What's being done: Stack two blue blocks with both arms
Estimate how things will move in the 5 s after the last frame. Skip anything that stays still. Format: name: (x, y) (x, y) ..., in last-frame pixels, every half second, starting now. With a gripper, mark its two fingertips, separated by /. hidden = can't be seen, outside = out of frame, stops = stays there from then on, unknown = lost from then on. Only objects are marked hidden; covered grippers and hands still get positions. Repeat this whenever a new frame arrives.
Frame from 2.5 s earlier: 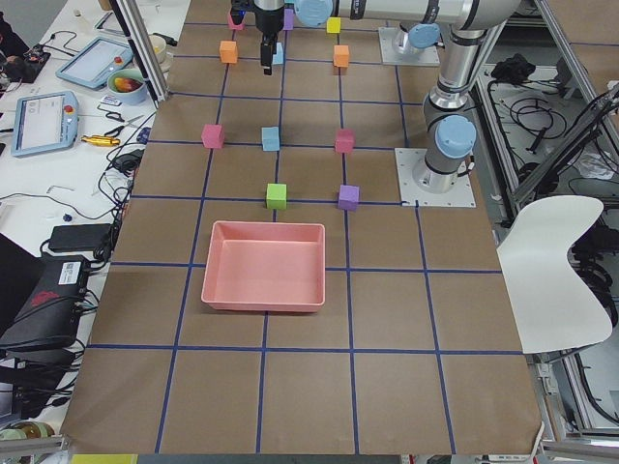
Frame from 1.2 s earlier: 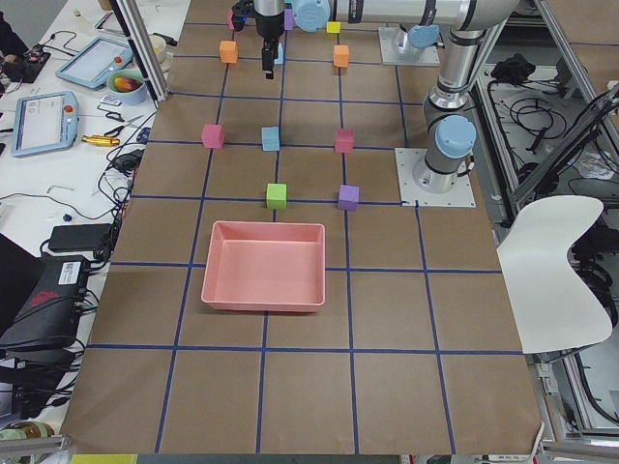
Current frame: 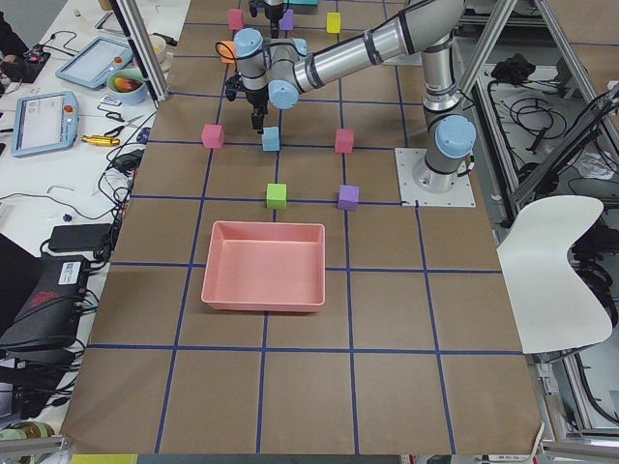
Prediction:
light blue block: (271, 138) (271, 138) (269, 138) (268, 137) (264, 133) (258, 123) (259, 113) (261, 104) (268, 99) (280, 90) (294, 80)
light blue block: hidden (275, 53) (275, 53) (275, 52) (282, 53) (301, 57) (313, 75) (323, 91) stops
left gripper: (259, 133)/(259, 125) (262, 143)/(263, 133) (263, 143)/(263, 134) (264, 143)/(264, 134) (262, 138)/(262, 130) (256, 129)/(256, 120) (257, 119)/(257, 110) (258, 110)/(259, 101) (265, 105)/(266, 96) (277, 96)/(278, 87) (291, 85)/(292, 77)
right gripper: (275, 39)/(275, 32) (276, 53)/(276, 45) (276, 54)/(276, 47) (274, 55)/(274, 48) (282, 56)/(282, 49) (300, 59)/(300, 52) (312, 79)/(312, 71) (322, 97)/(322, 89) (321, 99)/(321, 90) outside outside

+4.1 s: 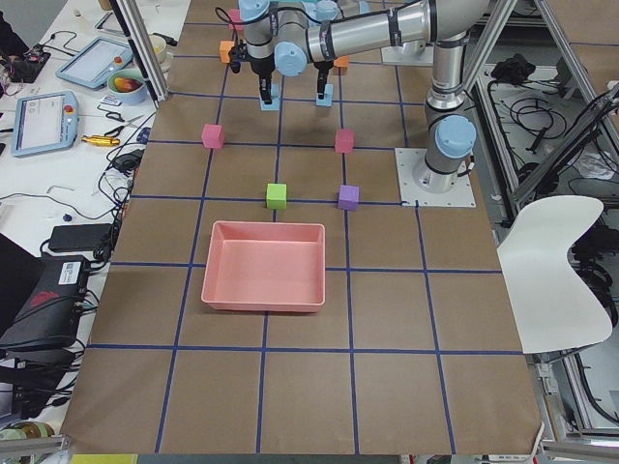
light blue block: (270, 98) (284, 87) (298, 77) (307, 77) (317, 77) (322, 78) stops
left gripper: (267, 103)/(268, 95) (281, 93)/(282, 85) (295, 83)/(296, 75) (305, 83)/(306, 75) (316, 82)/(316, 75) (321, 83)/(321, 75) (322, 84)/(322, 76) (323, 85)/(323, 77) (307, 78)/(307, 71) (288, 70)/(288, 63) (286, 70)/(286, 62)

